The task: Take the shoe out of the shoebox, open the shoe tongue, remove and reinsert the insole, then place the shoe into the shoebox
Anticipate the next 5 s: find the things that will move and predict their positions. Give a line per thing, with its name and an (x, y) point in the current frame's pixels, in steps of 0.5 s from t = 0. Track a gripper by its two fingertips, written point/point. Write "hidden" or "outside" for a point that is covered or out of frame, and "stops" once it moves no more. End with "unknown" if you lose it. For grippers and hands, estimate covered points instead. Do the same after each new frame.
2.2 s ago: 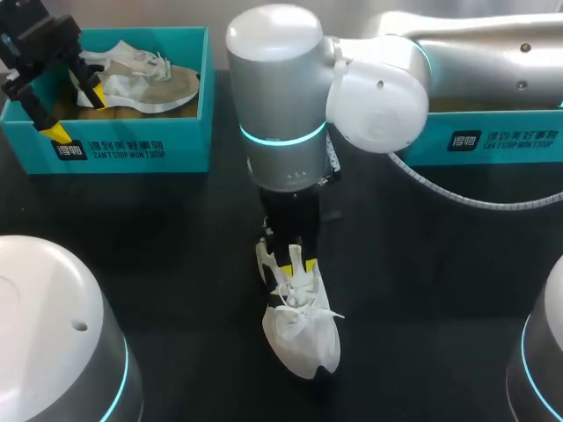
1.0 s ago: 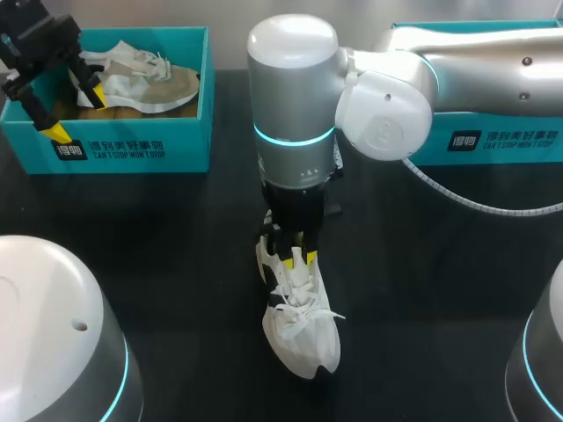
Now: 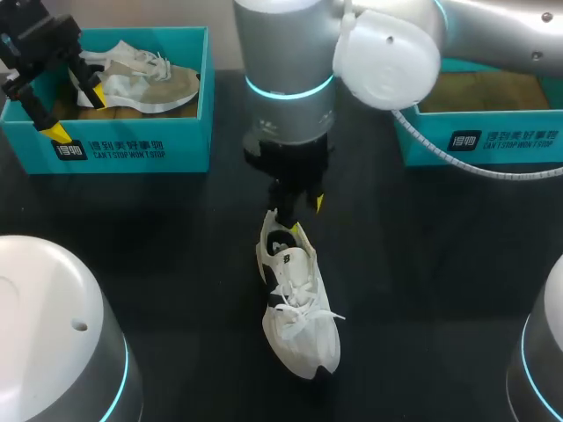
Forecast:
white sneaker: (298, 300) (298, 300) (298, 300) (298, 300) (298, 300) (298, 300) (298, 300) (294, 294) (310, 227) (324, 164) (340, 134)
robot's right gripper: (291, 224)/(309, 205) (295, 219)/(303, 178) (290, 219)/(286, 175) (272, 220)/(260, 182) (277, 230)/(265, 193) (280, 232)/(269, 197) (276, 228)/(270, 208) (273, 221)/(272, 215) (297, 165)/(296, 159) (321, 84)/(321, 78) (327, 66)/(327, 59)

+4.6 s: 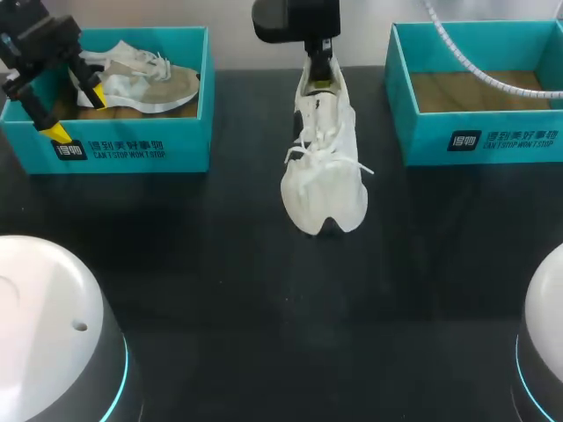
white sneaker: (325, 155) (344, 129) (403, 66) (441, 42) (476, 25) (489, 17) (486, 16) (486, 13) (493, 4) (491, 2) (498, 9)
robot's right gripper: (321, 79)/(321, 73) (338, 50)/(337, 44) outside outside outside outside outside outside outside outside outside

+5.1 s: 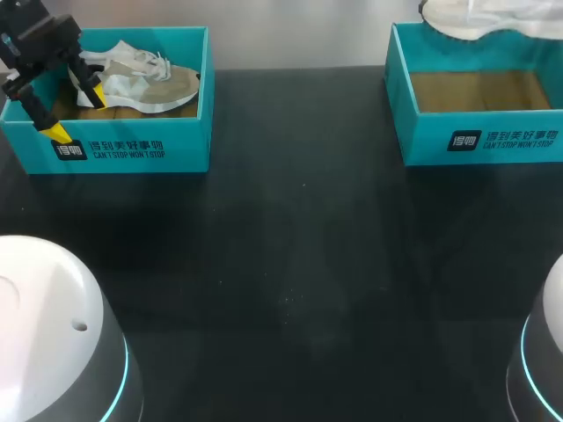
white sneaker: (500, 11) (502, 22) (503, 40) (504, 65) (507, 82) (503, 97) (496, 107) (494, 115) stops
robot's right gripper: outside outside outside outside outside outside outside (558, 110)/outside (555, 118)/(561, 117) (552, 118)/outside (537, 110)/outside

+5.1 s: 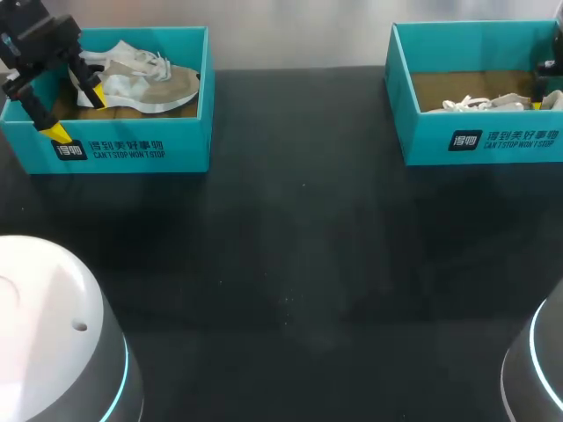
robot's left gripper: (98, 103)/(67, 134) (98, 103)/(67, 134) (98, 103)/(67, 134) (98, 103)/(67, 134) (97, 103)/(66, 134) (81, 85)/(48, 115) (63, 64)/(34, 91) (54, 55)/(13, 76) (50, 54)/(2, 67) (50, 42)/(5, 48) (58, 35)/(16, 36)
robot's right gripper: (538, 105)/outside (544, 86)/outside (547, 70)/outside stops

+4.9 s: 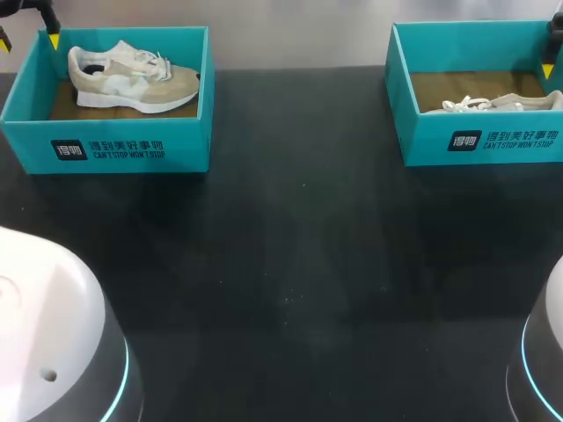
beige sneaker: (133, 80) (133, 80) (133, 80) (133, 80) (133, 80) (133, 80) (133, 77) (128, 62) (118, 38) (101, 15) (92, 4)
robot's left gripper: (52, 37)/(9, 40) (74, 44)/(34, 42) (88, 51)/(50, 48) (90, 55)/(53, 54) (89, 65)/(60, 64) (89, 73)/(64, 72) (79, 74)/(71, 74) (71, 61)/(63, 61) (55, 31)/(47, 31) (29, 3)/(19, 3) outside

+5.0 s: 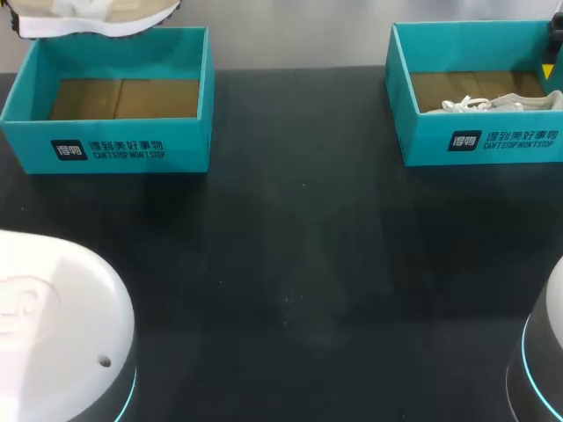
beige sneaker: (92, 4) (94, 14) (123, 51) (170, 107) (200, 147) (272, 213) (300, 231) (325, 276) (331, 293) (329, 297) (329, 297)
robot's left gripper: outside (1, 10)/outside (37, 52)/(25, 51) (87, 113)/(76, 113) (109, 135)/(98, 134) (184, 211)/(174, 210) (210, 228)/(200, 228) (234, 264)/(224, 263) (245, 277)/(235, 276) (245, 285)/(236, 284) (255, 289)/(233, 287)

